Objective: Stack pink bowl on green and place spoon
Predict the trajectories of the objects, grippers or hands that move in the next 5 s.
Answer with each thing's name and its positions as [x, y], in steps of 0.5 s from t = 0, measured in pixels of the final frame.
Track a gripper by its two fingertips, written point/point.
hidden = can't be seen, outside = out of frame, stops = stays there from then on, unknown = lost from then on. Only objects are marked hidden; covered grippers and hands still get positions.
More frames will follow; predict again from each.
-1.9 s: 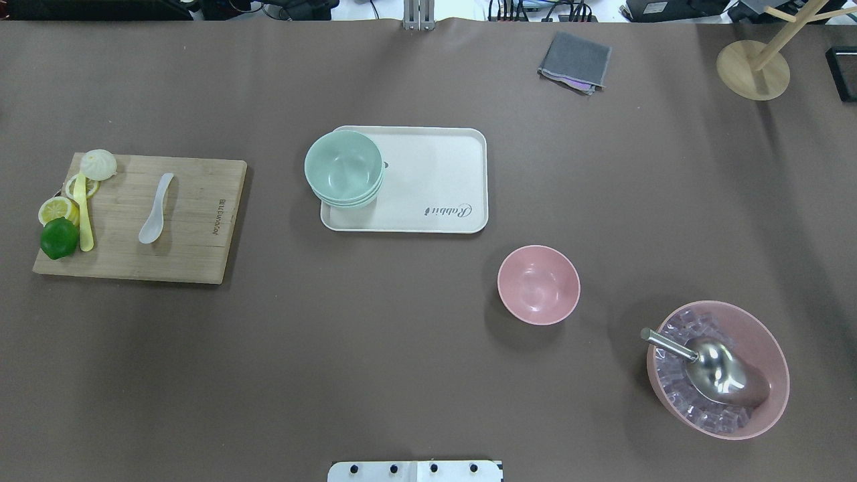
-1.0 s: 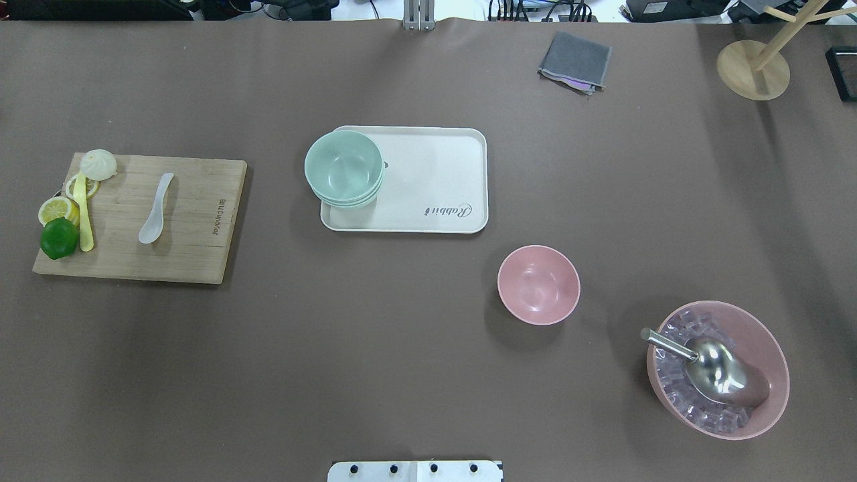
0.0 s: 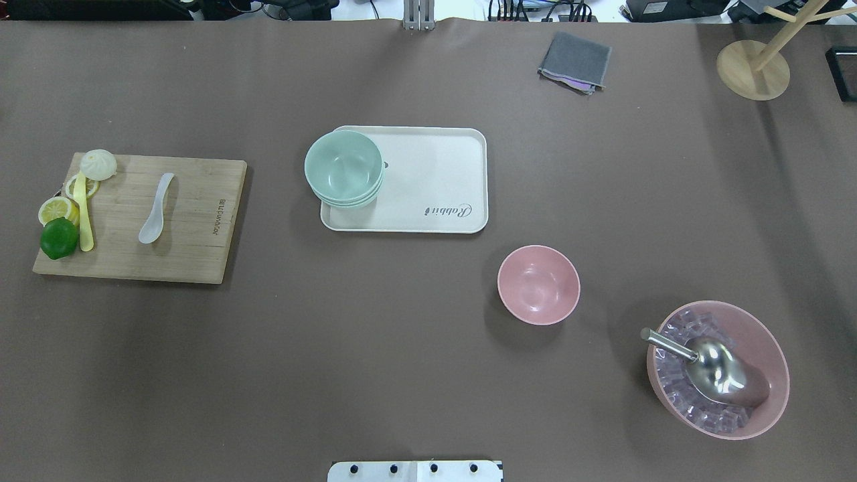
robot's left gripper: outside outside outside outside outside outside outside outside outside/[30, 125] [4, 104]/[44, 122] [8, 104]/[48, 123]
robot's right gripper: outside outside outside outside outside outside [806, 125]/[851, 127] [676, 146]/[717, 148] [587, 186]/[626, 179] [555, 229]/[593, 218] [544, 250]/[580, 240]

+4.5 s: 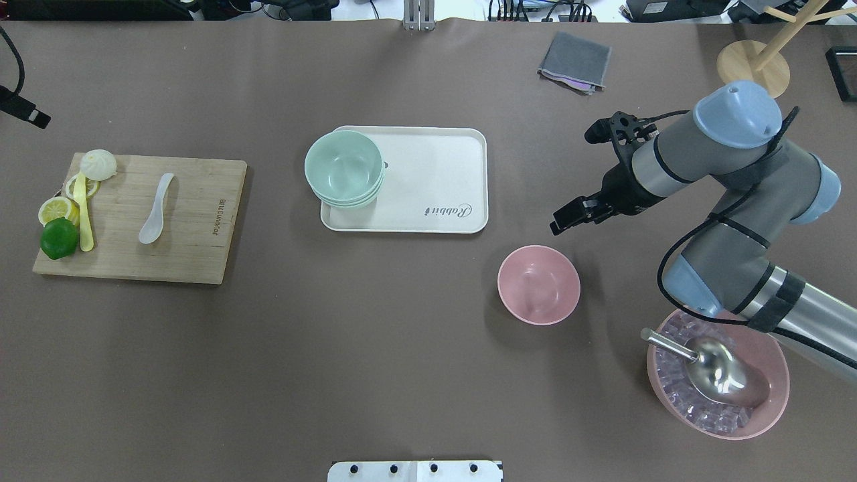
small pink bowl: [538, 285] [538, 285] [538, 285] [533, 274] [522, 253] [512, 231] [498, 209] [489, 196] [485, 193] stops
robot's left gripper: [4, 104]/[44, 122] [8, 104]/[48, 123] [13, 103]/[53, 122] [13, 103]/[53, 122] [25, 103]/[65, 120] [112, 141]/[157, 145] [125, 169]/[171, 172] [134, 184]/[174, 187] [143, 191]/[173, 194] [150, 197]/[175, 200] [159, 197]/[167, 198]
robot's right gripper: [555, 230]/[593, 220] [544, 251]/[580, 240] [546, 260]/[566, 254] [559, 260]/[561, 259] [554, 249]/[556, 249] [545, 230]/[547, 230] [528, 207]/[530, 207] [524, 200]/[526, 201] [521, 197]/[523, 197] stops

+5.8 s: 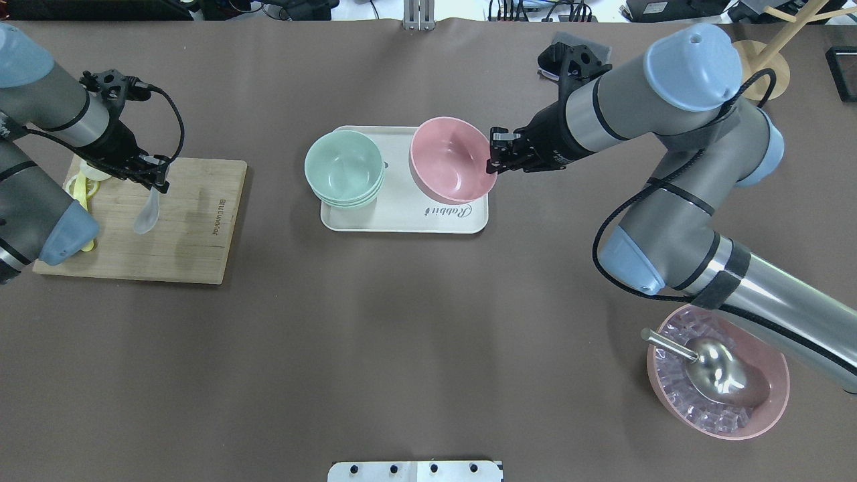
small pink bowl: [453, 161] [398, 144] [365, 142] [345, 140] [339, 142] [337, 145] [336, 147] [338, 147] [339, 148] [343, 162] [343, 162]
white ceramic spoon: [150, 202] [149, 201] [148, 202] [147, 202] [147, 203] [147, 203] [147, 204] [147, 204] [148, 202] [167, 180] [205, 146]
robot's left gripper: [157, 187]/[165, 188] [155, 185]/[163, 187] [154, 187]/[162, 188] [153, 187]/[161, 188] [153, 189]/[160, 190] [152, 190]/[160, 190] [152, 190]/[160, 190] [153, 189]/[161, 190] [152, 189]/[160, 190] [171, 169]/[178, 170] [226, 123]/[234, 122]
robot's right gripper: [489, 168]/[492, 168] [436, 157]/[438, 158] [405, 160]/[407, 161] [383, 156]/[385, 157] [376, 157]/[378, 158] [375, 161]/[377, 162] [377, 163]/[379, 164] [378, 163]/[380, 164] [374, 160]/[387, 166] [362, 150]/[405, 169] [381, 133]/[425, 154]

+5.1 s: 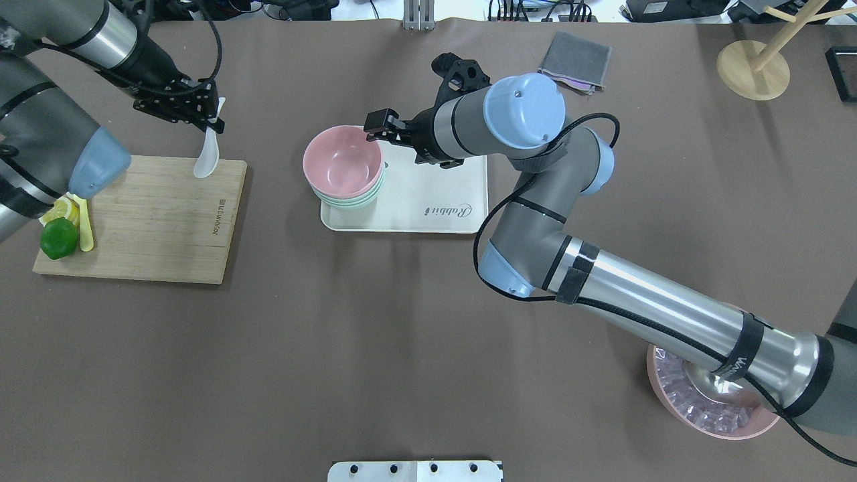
white ceramic spoon: [210, 142] [289, 122] [342, 137] [353, 155] [345, 148] stops
robot's left gripper: [233, 118]/[242, 117] [295, 112]/[303, 112] [344, 120]/[351, 121] [336, 118]/[364, 119] [309, 114]/[354, 117] [173, 69]/[223, 80] [12, 84]/[64, 97] outside outside outside outside
robot's right gripper: [387, 132]/[431, 152] [435, 129]/[478, 149] [465, 127]/[506, 147] [467, 127]/[508, 147] [486, 112]/[527, 133] [585, 112]/[637, 120] [740, 145]/[798, 141] [848, 175]/outside outside outside outside

